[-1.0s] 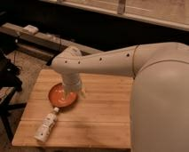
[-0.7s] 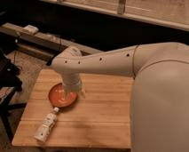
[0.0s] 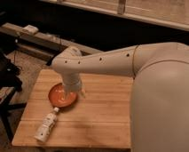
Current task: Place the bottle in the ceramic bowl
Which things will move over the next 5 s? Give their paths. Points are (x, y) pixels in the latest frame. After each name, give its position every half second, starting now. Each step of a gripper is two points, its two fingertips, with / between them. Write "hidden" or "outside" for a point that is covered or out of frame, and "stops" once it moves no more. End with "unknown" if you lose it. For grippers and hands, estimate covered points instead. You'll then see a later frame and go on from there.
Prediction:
robot's right gripper: (66, 100)/(85, 98) (66, 100)/(85, 98) (66, 100)/(85, 98) (64, 101)/(83, 98) (47, 109)/(68, 106) (35, 115)/(56, 111) (33, 120)/(53, 115) (34, 125)/(53, 120) (36, 127)/(55, 123) (37, 126)/(55, 123) (30, 128)/(50, 123)

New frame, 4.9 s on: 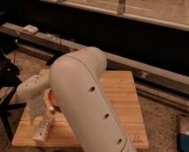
white plastic bottle: (44, 125) (42, 126) (41, 126) (40, 126) (39, 125) (37, 117) (48, 98) (61, 88) (63, 85) (61, 90) (60, 93)
robot's right gripper: (32, 127)/(51, 123) (28, 129)/(47, 123) (28, 130)/(48, 124) (31, 129)/(49, 124) (37, 127)/(42, 126) (38, 117)/(40, 117) (48, 100)/(49, 100) (58, 90)/(64, 90) (55, 86)/(71, 86) stops

